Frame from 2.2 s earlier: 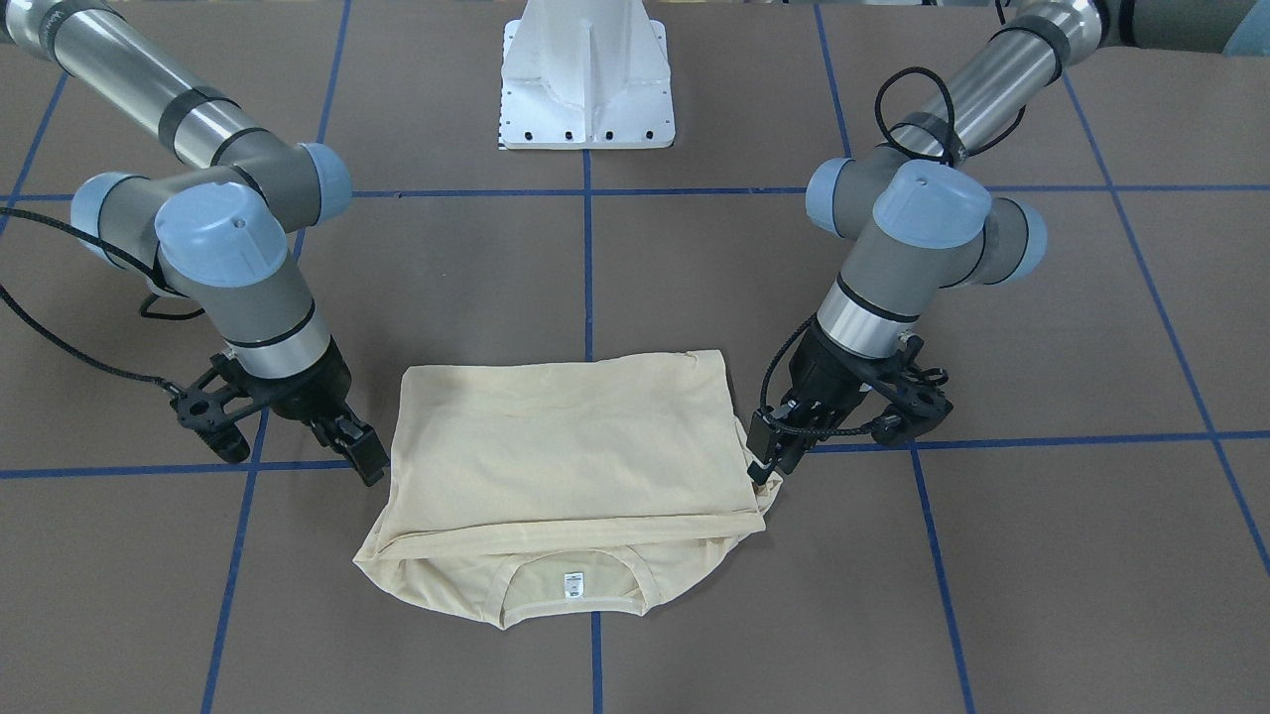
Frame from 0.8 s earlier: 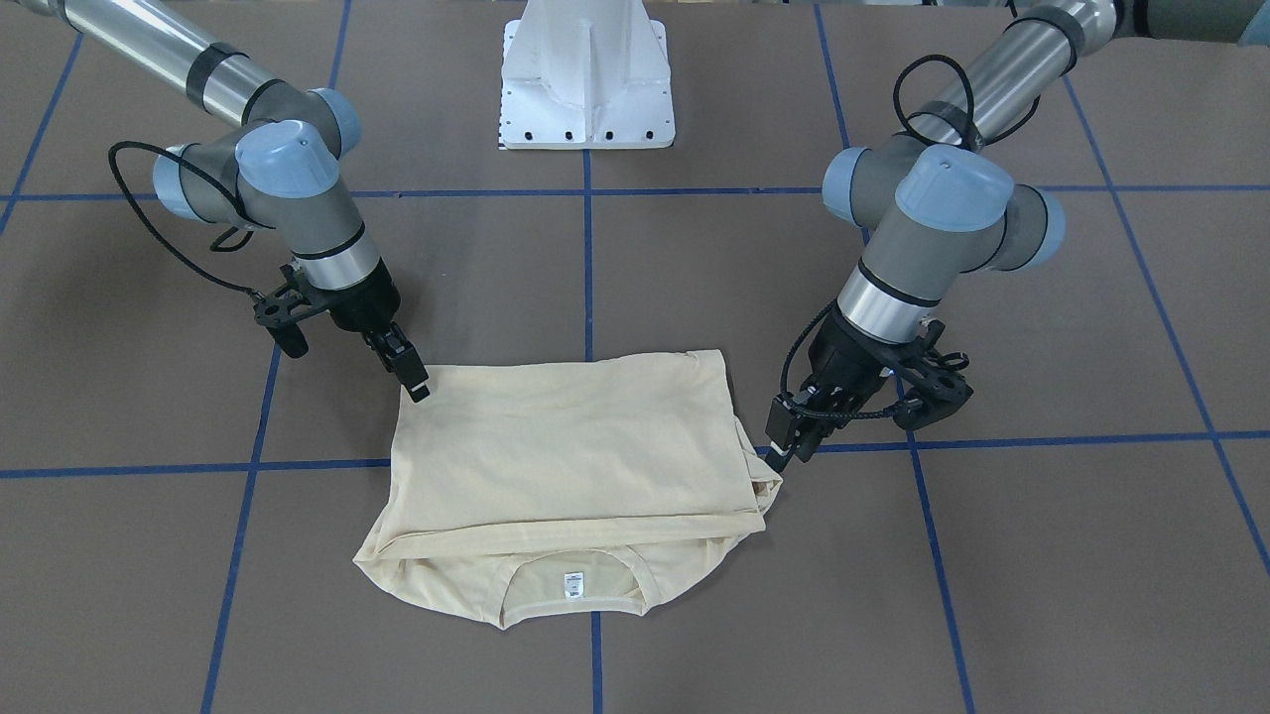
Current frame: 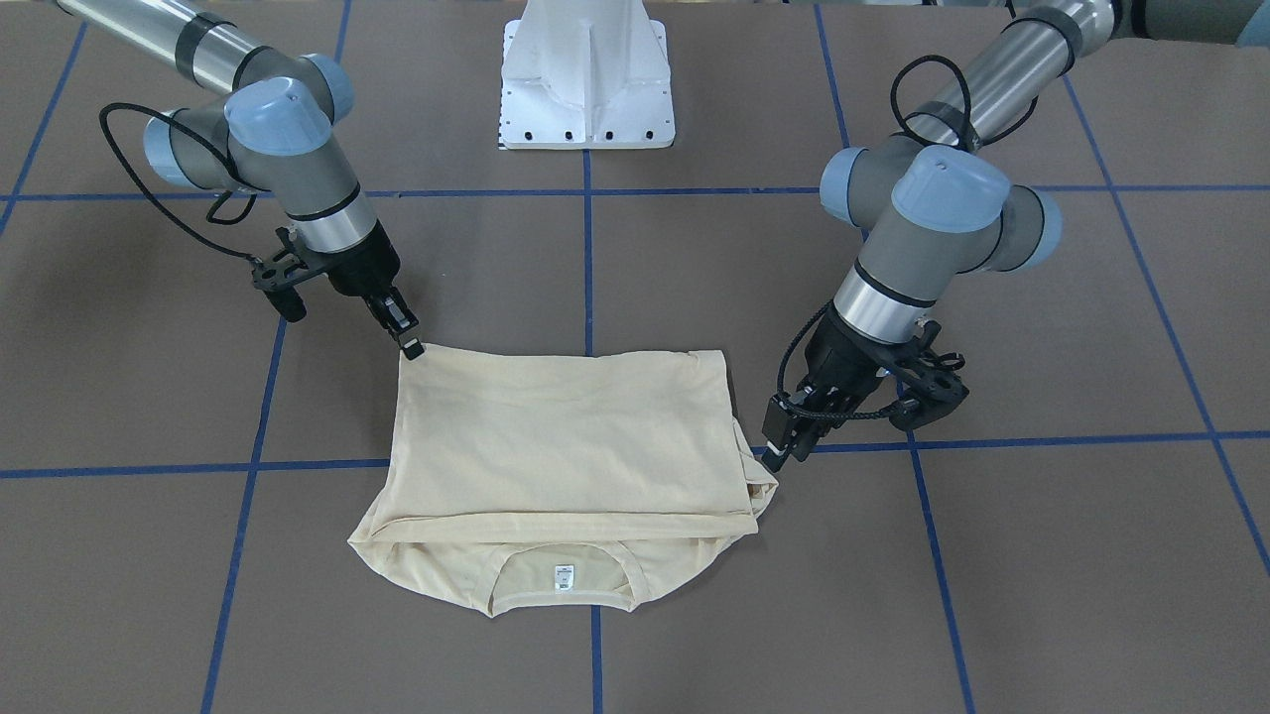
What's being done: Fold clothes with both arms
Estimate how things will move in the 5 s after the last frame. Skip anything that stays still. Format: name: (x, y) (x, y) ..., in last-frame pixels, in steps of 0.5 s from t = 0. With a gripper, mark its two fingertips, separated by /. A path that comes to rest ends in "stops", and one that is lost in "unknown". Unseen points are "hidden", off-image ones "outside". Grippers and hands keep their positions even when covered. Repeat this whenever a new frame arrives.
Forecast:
cream T-shirt: (566, 472) (548, 414) (530, 356) (512, 298) (512, 298) (512, 298) (514, 298) (524, 301) (537, 312) (561, 338) (584, 364)
robot's left gripper: (794, 458)/(769, 467) (779, 434)/(753, 442) (754, 354)/(730, 360) (732, 315)/(707, 321) (703, 294)/(678, 301) (699, 298)/(674, 305) (695, 306)/(671, 313) (688, 320)/(682, 321) (714, 373)/(712, 373) (717, 484)/(714, 485) (738, 496)/(710, 500)
robot's right gripper: (416, 355)/(415, 355) (438, 229)/(437, 228) (486, 114)/(473, 104) (468, 142)/(434, 109) (429, 203)/(394, 168) (428, 228)/(393, 191) (424, 237)/(389, 199) (423, 239)/(388, 200) (425, 238)/(390, 200) (447, 248)/(411, 211) (508, 243)/(468, 214)

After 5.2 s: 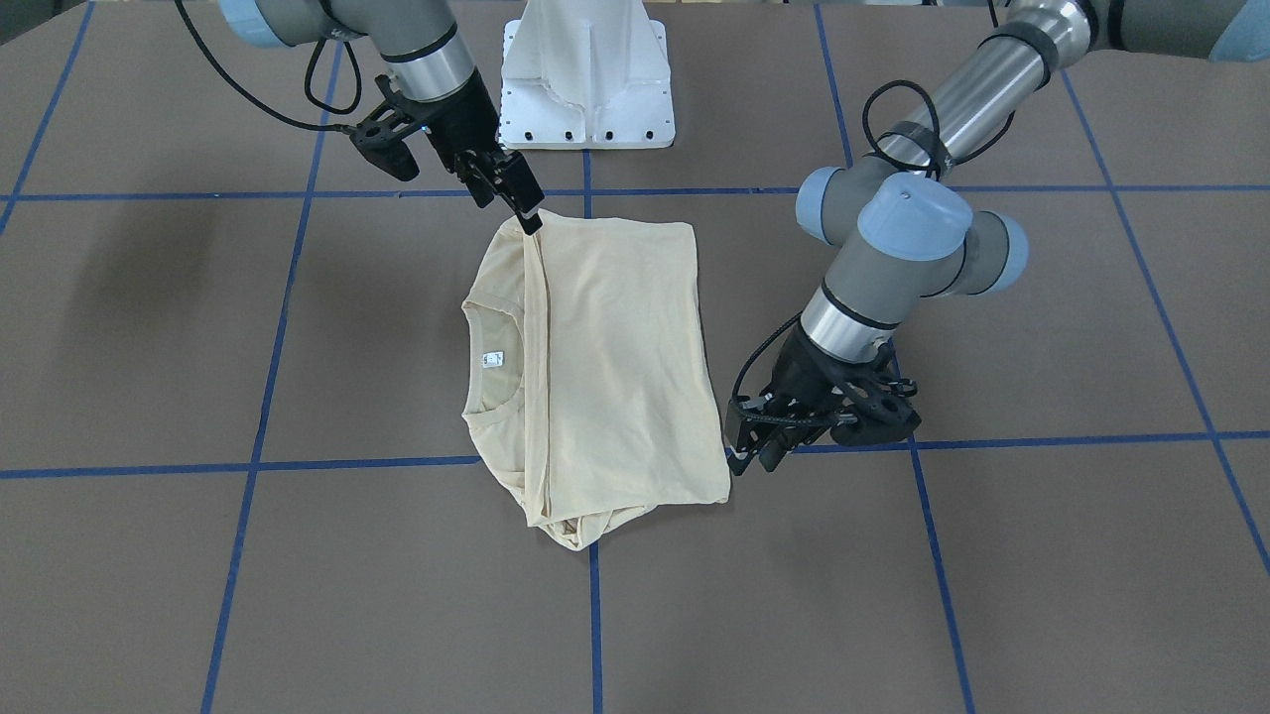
robot's left gripper: (762, 469)/(732, 472) (791, 434)/(762, 435) stops
robot's right gripper: (534, 230)/(489, 206) (553, 196)/(499, 195) (533, 194)/(489, 209) (534, 202)/(500, 215) (537, 208)/(509, 219) (536, 210)/(510, 220) (521, 217)/(521, 217) (507, 216)/(507, 216) (500, 203)/(499, 203) (494, 216)/(490, 217) (525, 220)/(476, 215)

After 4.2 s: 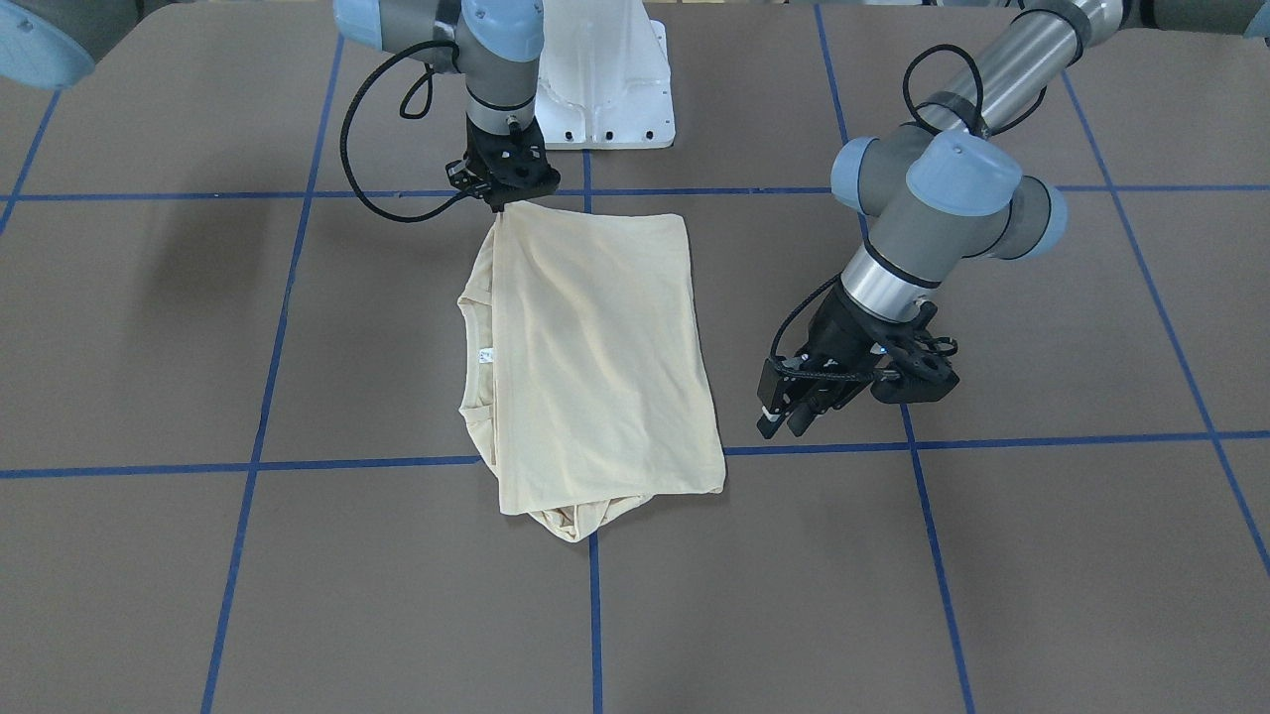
robot's right gripper: (497, 208)/(496, 209) (507, 216)/(477, 219) (532, 233)/(493, 217) (520, 249)/(495, 228) (520, 245)/(498, 223) (515, 247)/(496, 227) (510, 246)/(496, 231) (505, 240)/(505, 239) (504, 240)/(503, 239) (512, 248)/(492, 228) (510, 248)/(491, 229)

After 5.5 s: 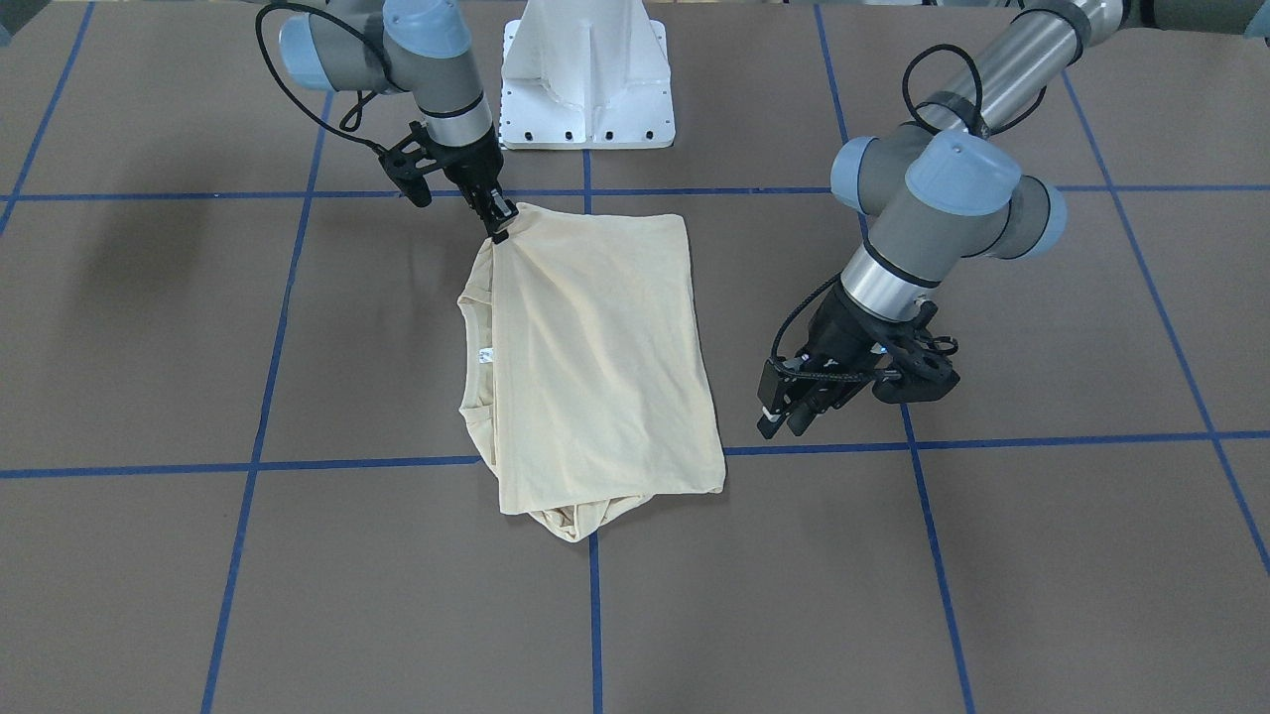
cream T-shirt: (589, 367) (589, 367) (589, 367) (589, 367) (589, 367) (589, 367) (589, 367) (590, 350) (592, 334) (596, 348) (601, 363)
robot's left gripper: (791, 432)/(763, 434) (773, 411)/(747, 415) (734, 274)/(705, 277) (695, 215)/(660, 222) (689, 215)/(658, 223) (687, 220)/(659, 228) (680, 227)/(665, 232) (668, 223)/(667, 223) (655, 166)/(654, 166) (661, 175)/(660, 175) (680, 255)/(679, 256)
robot's right gripper: (500, 241)/(499, 239) (500, 238)/(499, 236) (502, 234)/(501, 232) (505, 231)/(503, 230) (504, 232)/(502, 230) (504, 232)/(503, 230) (505, 232)/(503, 230) (506, 230)/(504, 228) (492, 204)/(491, 203) (490, 232)/(488, 230) (497, 298)/(495, 296)

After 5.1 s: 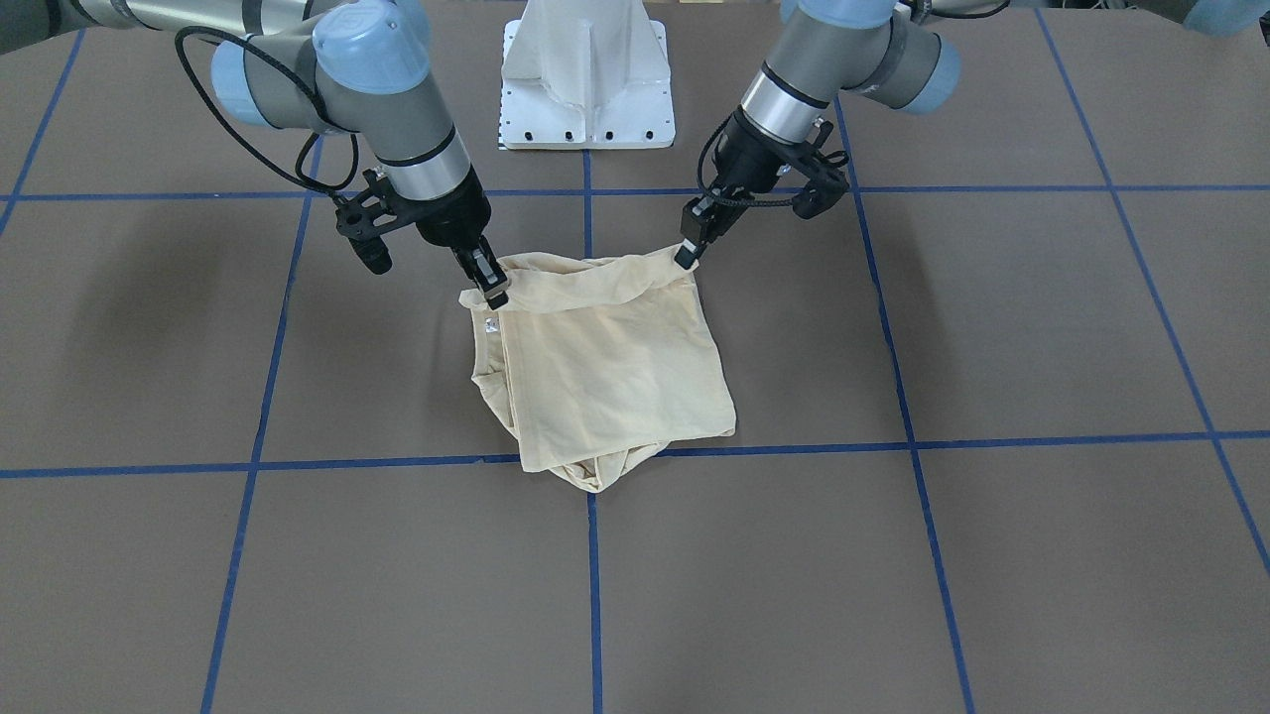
cream T-shirt: (601, 365) (606, 376) (610, 387) (612, 391) (611, 398) (607, 411) stops
robot's left gripper: (683, 267)/(682, 268) (705, 320)/(704, 321) (719, 368)/(718, 369) (725, 400)/(724, 401) (730, 424)/(729, 424) (757, 458)/(745, 468) (765, 468)/(752, 479) (768, 445)/(757, 451) (783, 437)/(773, 443) (793, 436)/(782, 442) (815, 442)/(804, 448)
robot's right gripper: (499, 306)/(498, 304) (512, 354)/(510, 352) (514, 390)/(512, 388) (519, 416)/(517, 413) (520, 447)/(519, 445) (534, 502)/(511, 476) (547, 510)/(496, 457) (564, 433)/(526, 403) (557, 423)/(557, 423) (558, 502)/(558, 502) (501, 557)/(501, 557)

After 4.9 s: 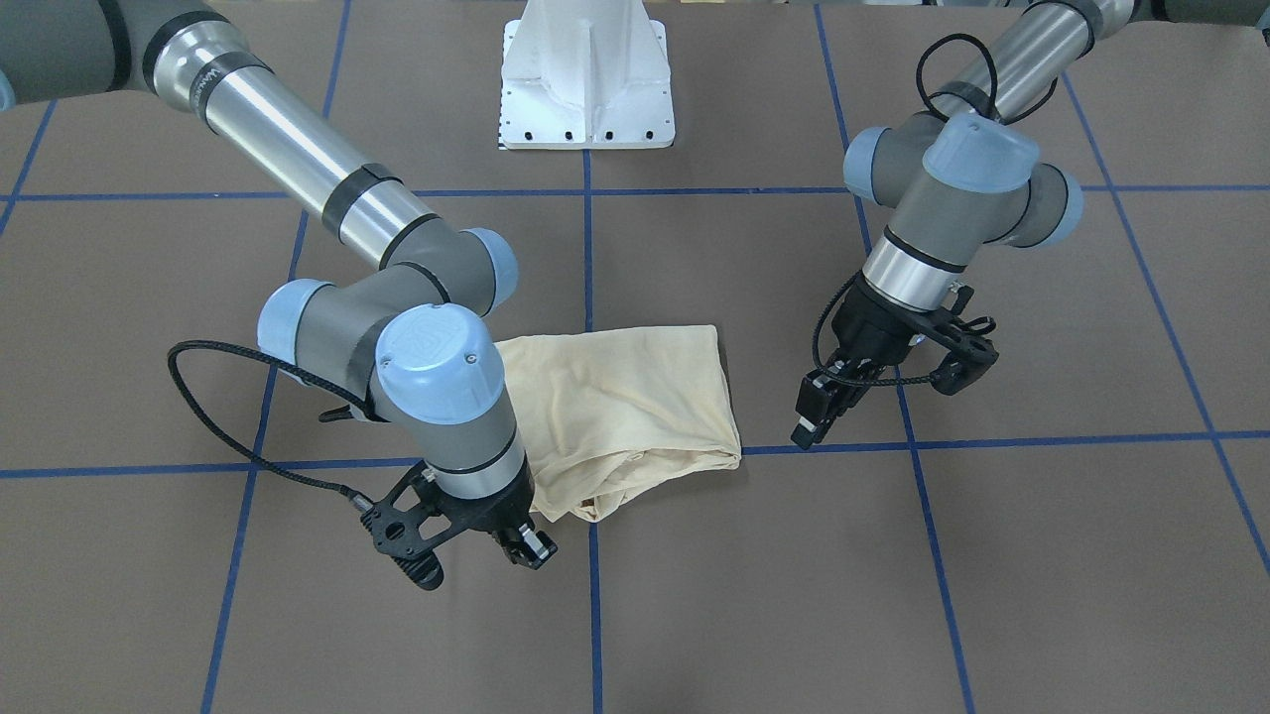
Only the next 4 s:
robot's left gripper: (810, 441)/(799, 446) (879, 446)/(865, 449) (1037, 429)/(1037, 429) (1236, 374)/(1227, 372) outside outside outside outside outside
robot's right gripper: (515, 554)/(515, 554) (341, 535)/(341, 535) (97, 488)/(97, 488) outside outside outside outside outside outside

